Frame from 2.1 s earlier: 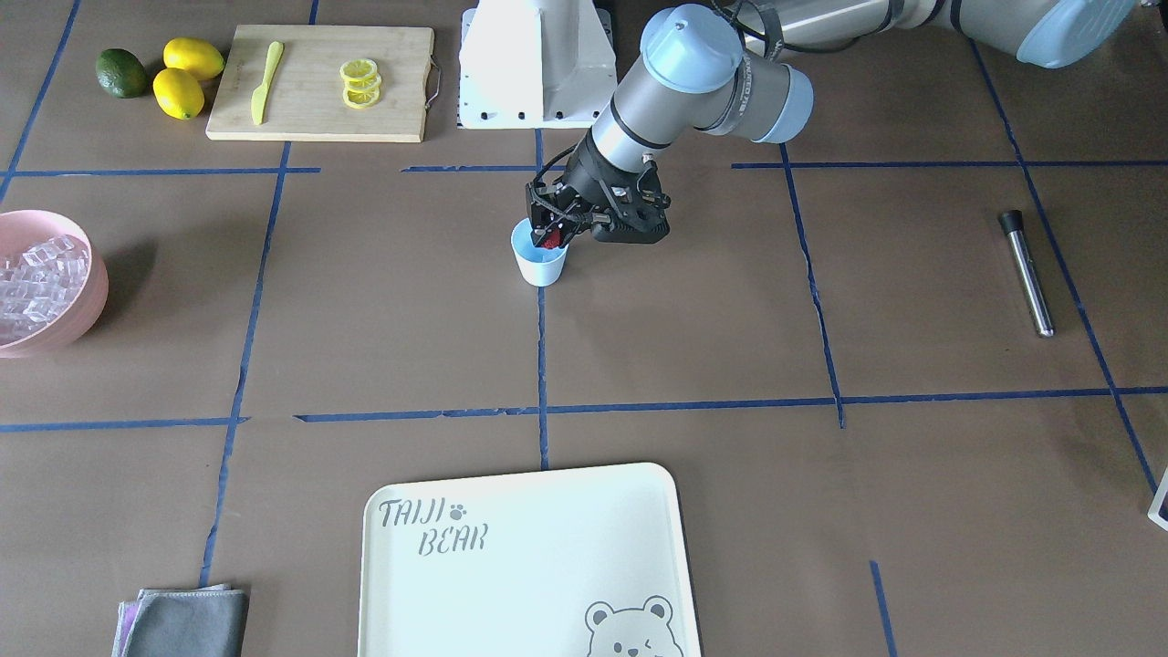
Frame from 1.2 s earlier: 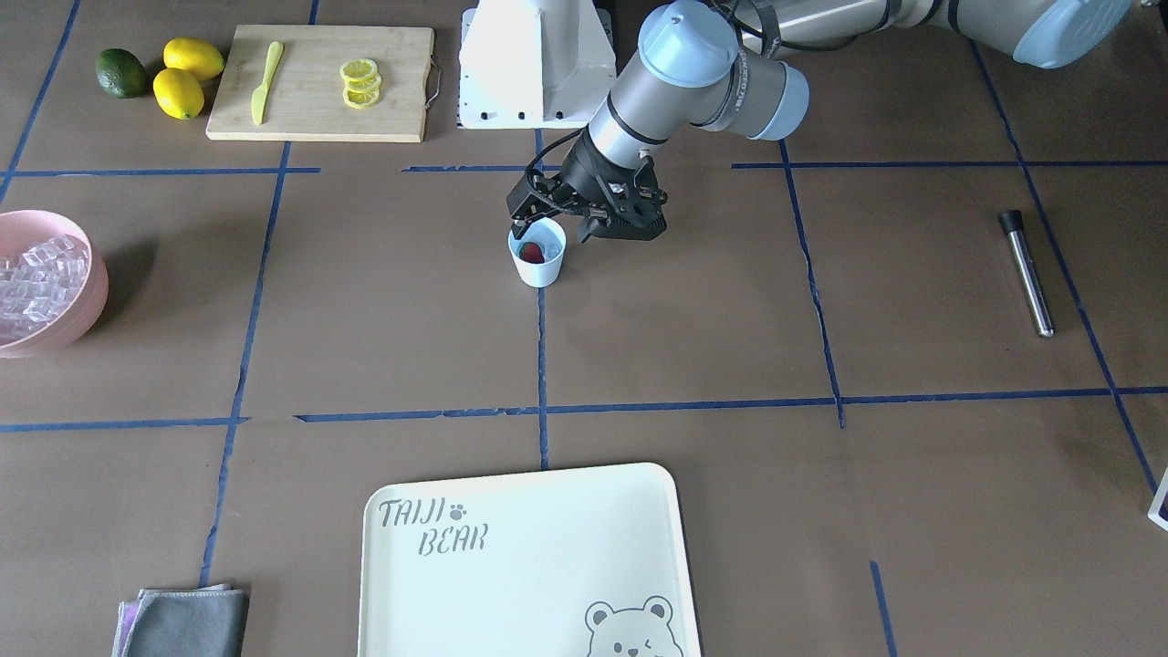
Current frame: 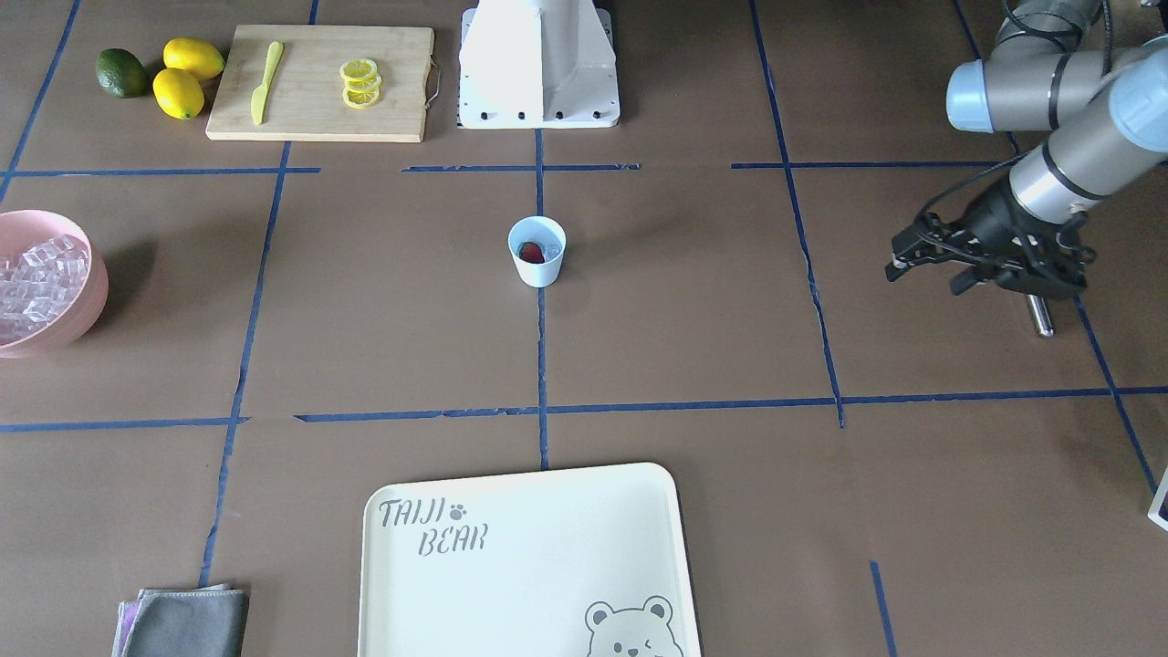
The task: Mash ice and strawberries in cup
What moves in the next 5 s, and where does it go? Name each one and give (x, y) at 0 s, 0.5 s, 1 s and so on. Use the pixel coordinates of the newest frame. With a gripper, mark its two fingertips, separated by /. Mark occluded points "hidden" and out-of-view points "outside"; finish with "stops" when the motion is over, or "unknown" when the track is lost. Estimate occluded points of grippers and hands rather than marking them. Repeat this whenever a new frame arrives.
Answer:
steel muddler with black tip: (1026, 272) (1026, 272) (1026, 272) (1026, 272) (1026, 272) (1026, 272) (1026, 272) (1024, 274) (954, 258) (822, 225) (692, 193)
robot's left gripper: (950, 291)/(891, 279) (1112, 315)/(1048, 304) (1109, 310)/(1053, 305) (1072, 302)/(1018, 300) (1058, 293)/(1005, 293) (1054, 290)/(1003, 291) (1050, 289)/(1004, 290) (1035, 293)/(1012, 294) (1016, 301)/(999, 299) (915, 263)/(895, 255) (698, 214)/(679, 199)

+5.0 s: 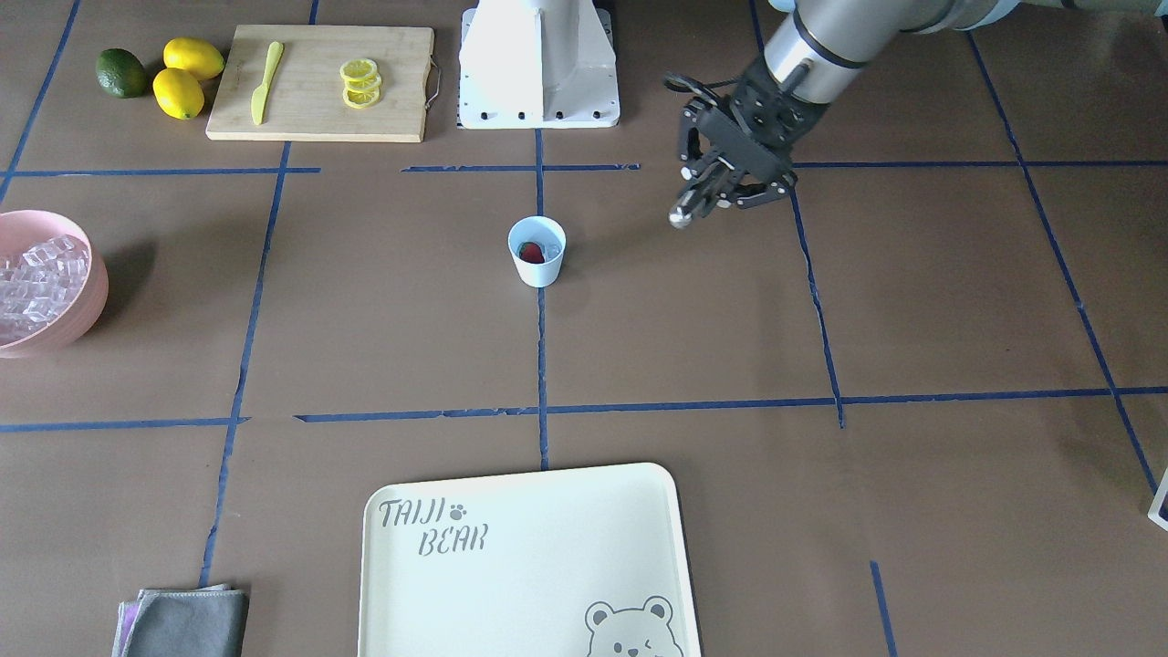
steel muddler with black tip: (694, 193) (623, 191) (553, 189) (521, 186) (524, 187) (526, 192) (526, 195) (517, 182) (507, 170) (515, 161) (548, 156)
robot's left gripper: (702, 214)/(684, 199) (568, 232)/(551, 214) (521, 210)/(506, 192) (514, 188)/(500, 171) (520, 192)/(507, 176) (523, 201)/(510, 186) (520, 199)/(508, 184) (520, 199)/(508, 184) (512, 190)/(500, 174) (496, 152)/(482, 136) (537, 164)/(520, 150)

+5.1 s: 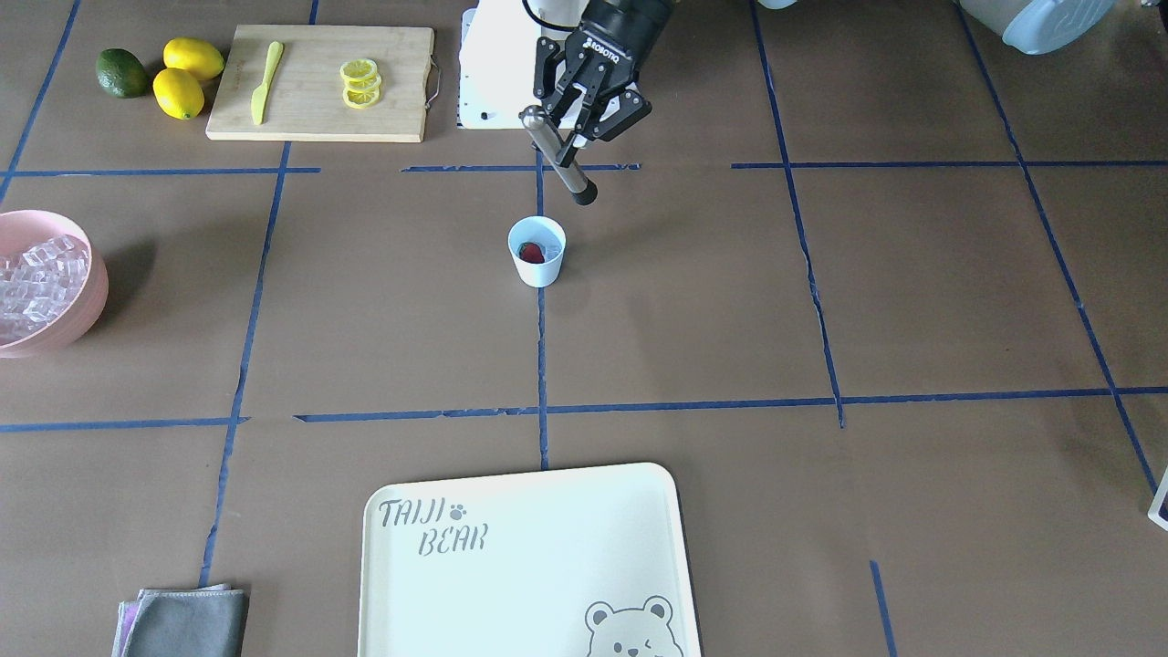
steel muddler with black tip: (557, 155) (674, 209) (808, 220) (925, 229) (970, 250) (1015, 270) (1016, 277) (1017, 285) (1018, 292) stops
robot's left gripper: (556, 168)/(537, 155) (678, 226)/(656, 217) (842, 241)/(819, 237) (938, 241)/(916, 242) (1012, 276)/(991, 278) (1023, 293)/(1003, 294) (1023, 302)/(1005, 304) (1024, 312)/(1005, 313) (1026, 312)/(1008, 313) (1038, 311)/(999, 313) (1057, 312)/(997, 314)

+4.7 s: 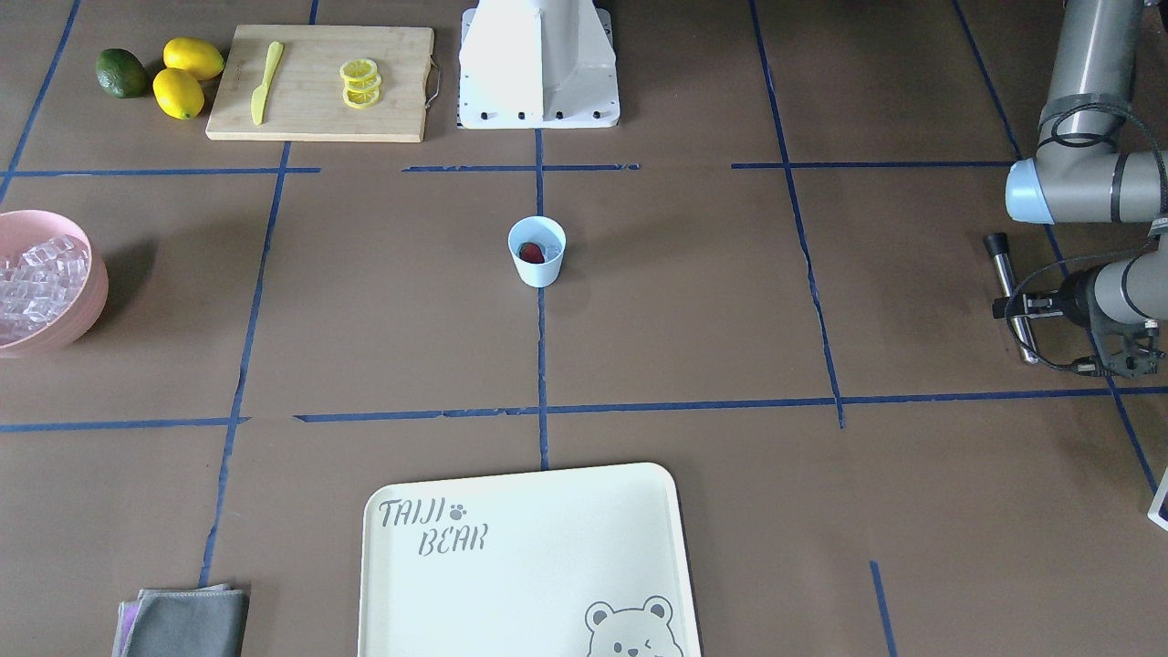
robot's left gripper: (1050, 310)/(994, 312) (1090, 312)/(1027, 310) outside/(1151, 274) outside outside outside outside outside outside/(1162, 206) outside/(1164, 203) outside/(1163, 197)

